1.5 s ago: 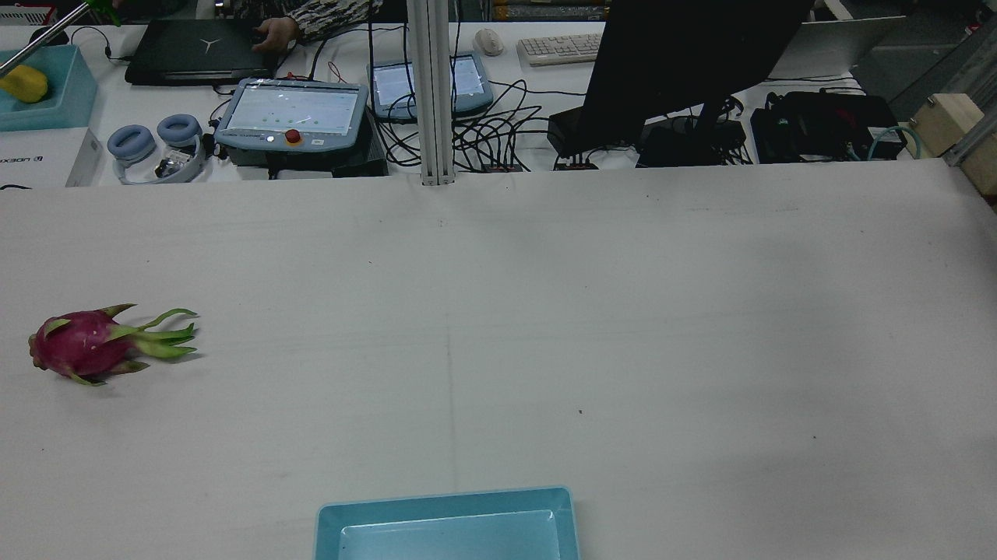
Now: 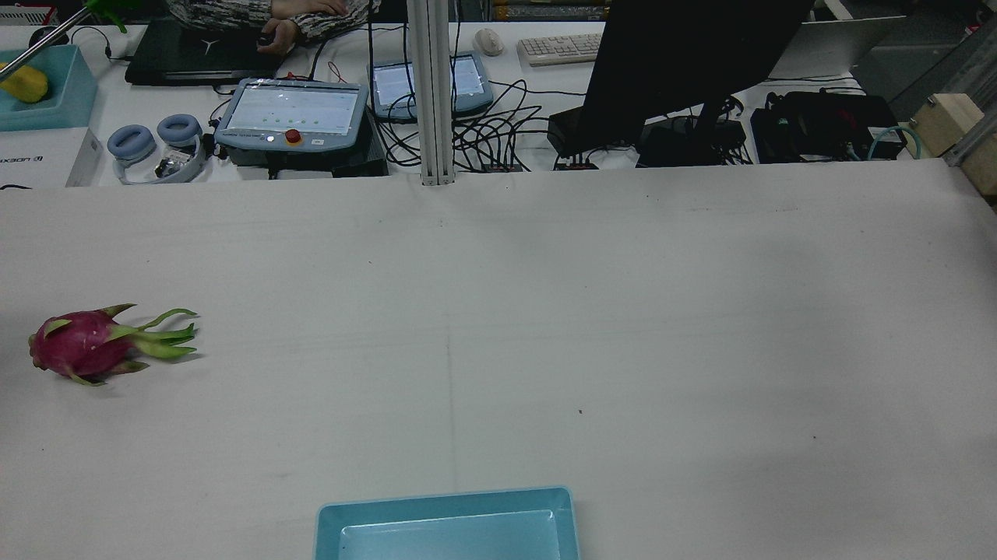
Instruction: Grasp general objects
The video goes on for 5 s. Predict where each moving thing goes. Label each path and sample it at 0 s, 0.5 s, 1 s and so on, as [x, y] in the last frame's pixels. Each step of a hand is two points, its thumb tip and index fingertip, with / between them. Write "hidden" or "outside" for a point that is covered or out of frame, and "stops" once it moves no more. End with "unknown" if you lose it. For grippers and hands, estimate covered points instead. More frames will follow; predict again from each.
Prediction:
five-fingered robot hand: outside outside [11, 391]/[63, 277] [12, 357]/[116, 259] [28, 355]/[134, 269] [50, 358]/[162, 277] [54, 360]/[157, 296] [57, 362]/[153, 314] [56, 371]/[126, 341] [61, 383]/[126, 352] [67, 387]/[132, 355]

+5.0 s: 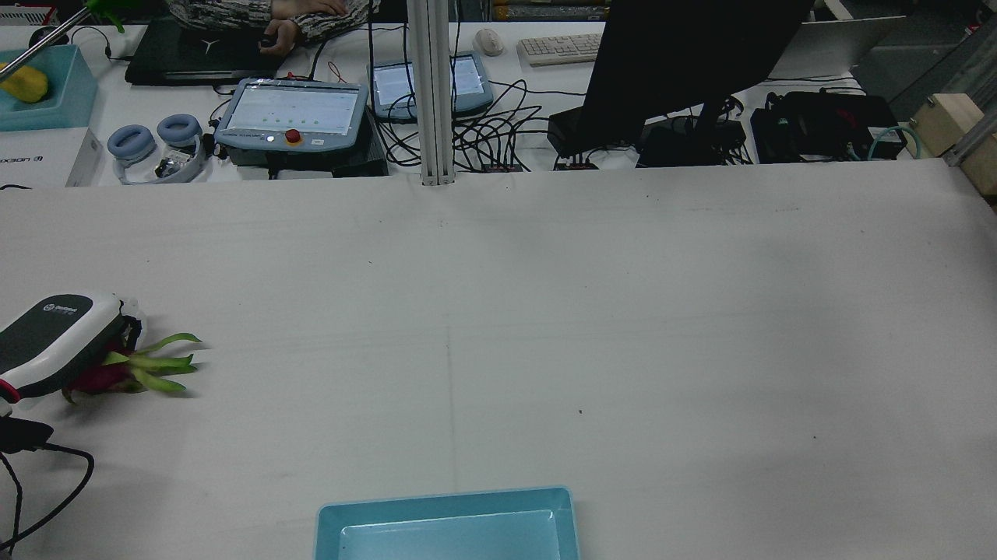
pink dragon fruit: [101, 359] [170, 391] [238, 422] [306, 453] [350, 495] [393, 538] [414, 555] hidden hidden hidden hidden
five-fingered robot hand: [64, 386]/[128, 353] [114, 411]/[198, 383] [163, 436]/[269, 413] [213, 462]/[339, 443] [262, 501]/[390, 490] [312, 542]/[439, 538] [336, 558]/[459, 556] [309, 543]/[450, 508] [244, 446]/[344, 387] [158, 344]/[205, 272] [74, 310]/[101, 230]

